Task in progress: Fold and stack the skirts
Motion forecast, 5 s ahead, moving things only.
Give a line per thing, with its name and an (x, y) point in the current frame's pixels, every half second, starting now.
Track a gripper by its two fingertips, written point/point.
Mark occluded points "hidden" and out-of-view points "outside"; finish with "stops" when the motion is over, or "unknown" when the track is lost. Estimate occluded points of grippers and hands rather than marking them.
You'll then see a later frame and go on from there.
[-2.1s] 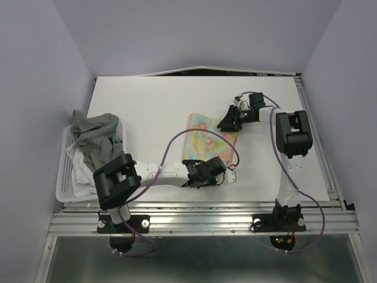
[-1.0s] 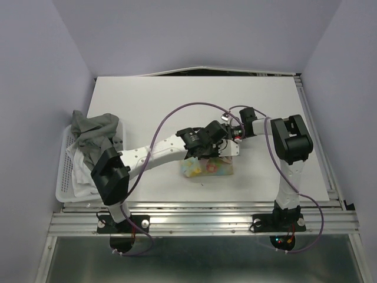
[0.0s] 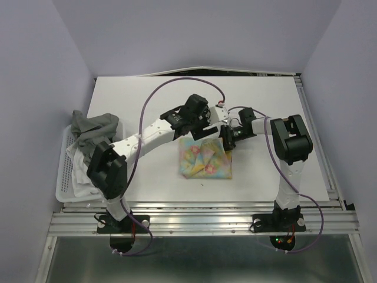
pastel floral skirt: (206, 159) (206, 159) (206, 159) (207, 158) (206, 155) (206, 153) (207, 153) (207, 153) (206, 153) (203, 151) (201, 150)
robot's left gripper: (196, 114)/(203, 131) (198, 151)/(206, 165) (199, 159)/(205, 170) (198, 153)/(198, 153) (192, 145)/(192, 145) (192, 146)/(192, 146) (192, 146)/(192, 146) (193, 146)/(193, 146) (193, 141)/(193, 141) (194, 139)/(194, 139) (186, 132)/(193, 135)
robot's right gripper: (212, 151)/(215, 152) (213, 151)/(215, 152) (213, 151)/(215, 152) (214, 152)/(215, 153) (214, 152)/(215, 153) (215, 147)/(219, 147) (222, 126)/(226, 126) (213, 133)/(215, 134) (213, 139)/(213, 139) (213, 138)/(213, 138) (219, 113)/(222, 113)

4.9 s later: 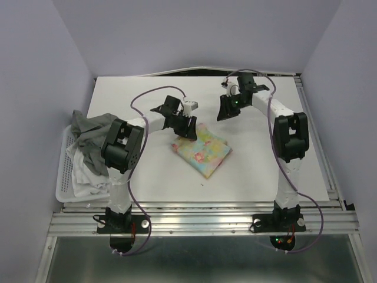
pastel floral skirt: (201, 150) (200, 149) (200, 149) (221, 147) (241, 145) (249, 144) (266, 142) (281, 143) (286, 145) stops
robot's left gripper: (190, 136)/(197, 139) (177, 119)/(185, 123) (175, 141)/(178, 143) (166, 119)/(179, 127) (148, 109)/(166, 117) (144, 111)/(163, 118) (138, 114)/(156, 120) (137, 116)/(155, 121) (132, 111)/(151, 116) (80, 120)/(102, 121) (83, 145)/(100, 150)
robot's right gripper: (217, 120)/(220, 120) (207, 146)/(210, 145) (206, 156)/(209, 155) (233, 151)/(235, 150) (254, 128)/(268, 124) (242, 150)/(255, 146) (266, 147)/(282, 145) (279, 149)/(294, 148) (283, 146)/(301, 145) (258, 120)/(275, 116) (253, 128)/(268, 125)

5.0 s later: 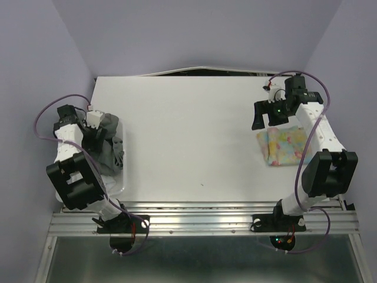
grey pleated skirt: (99, 141) (98, 138) (149, 125) (166, 126) (159, 136) (164, 151) (198, 159) (199, 157) (200, 156) (201, 162) (201, 167)
robot's left gripper: (83, 145)/(100, 150) (85, 127)/(85, 127) (123, 68)/(123, 68) (180, 128)/(180, 128) (160, 114)/(160, 115) (164, 109)/(165, 109) (206, 115)/(219, 124) (173, 100)/(184, 108) (171, 123)/(176, 128) (154, 150)/(157, 153) (204, 116)/(212, 127)
robot's right gripper: (253, 128)/(268, 125) (252, 128)/(267, 125) (250, 123)/(265, 120) (250, 125)/(263, 121) (249, 127)/(261, 124) (245, 130)/(255, 127) (244, 138)/(254, 136) (239, 138)/(250, 140) (235, 142)/(240, 142) (243, 141)/(243, 141) (238, 143)/(239, 143)

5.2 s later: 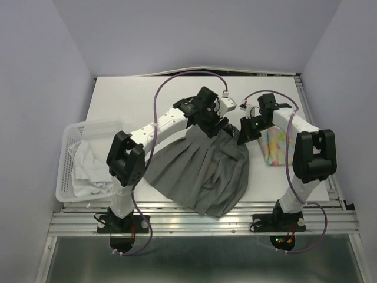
grey pleated skirt: (201, 167) (201, 167) (201, 167) (197, 164) (182, 170) (178, 174) (178, 174) (177, 166) (186, 124) (191, 104) (188, 139)
robot's left gripper: (208, 124)/(216, 134) (211, 130)/(219, 140) (218, 133)/(218, 133) (208, 113)/(208, 113) (173, 152)/(173, 152) (172, 157)/(172, 157) (170, 155)/(170, 155) (164, 142)/(164, 142) (158, 82)/(158, 82) (164, 108)/(164, 108) (161, 161)/(161, 161)
robot's right gripper: (238, 143)/(238, 143) (237, 144)/(238, 144) (237, 144)/(237, 144) (241, 143)/(250, 144) (249, 132)/(257, 128) (228, 116)/(234, 109) (210, 127)/(213, 124) (217, 124)/(217, 124) (238, 70)/(238, 70) (248, 76)/(248, 76) (244, 150)/(251, 140)

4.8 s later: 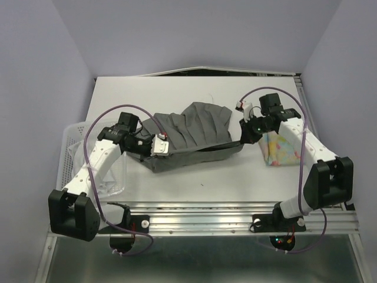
grey pleated skirt: (187, 136) (188, 145) (187, 147) (186, 146) (184, 139) (182, 120) (189, 136) (201, 180) (203, 192) (207, 202) (203, 185)
robot's left gripper: (164, 156)/(164, 156) (159, 163)/(159, 163) (161, 149)/(161, 149) (163, 149)/(163, 149) (161, 146)/(161, 146) (146, 93)/(146, 93) (143, 117)/(143, 117) (150, 157)/(150, 157) (154, 175)/(154, 175) (152, 173)/(152, 173) (158, 128)/(159, 128)
robot's right gripper: (244, 141)/(244, 141) (248, 142)/(256, 129) (245, 169)/(248, 152) (225, 190)/(221, 171) (214, 171)/(214, 171) (236, 96)/(236, 95) (251, 86)/(252, 85) (262, 129)/(263, 128) (264, 164)/(265, 162) (269, 163)/(270, 162) (235, 129)/(236, 129)

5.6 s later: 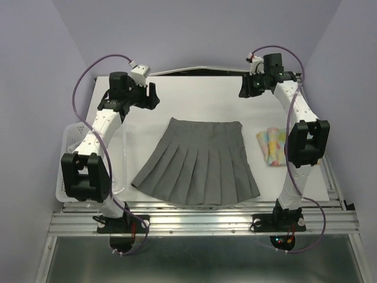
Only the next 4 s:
grey pleated skirt: (199, 164) (199, 164) (187, 163) (184, 159) (184, 160) (181, 171) (184, 171) stops
robot's left gripper: (147, 97)/(159, 101) (170, 138)/(176, 141) (180, 117)/(181, 117) (171, 105)/(184, 113) (169, 136)/(169, 136) (175, 139)/(175, 139) (173, 112)/(183, 122) (163, 87)/(171, 97) (158, 113)/(164, 123)
robot's right gripper: (239, 96)/(244, 95) (237, 141)/(240, 140) (231, 164)/(232, 164) (220, 146)/(223, 144) (221, 141)/(223, 140) (225, 169)/(226, 168) (223, 114)/(229, 109) (218, 120)/(225, 113) (218, 127)/(224, 121)

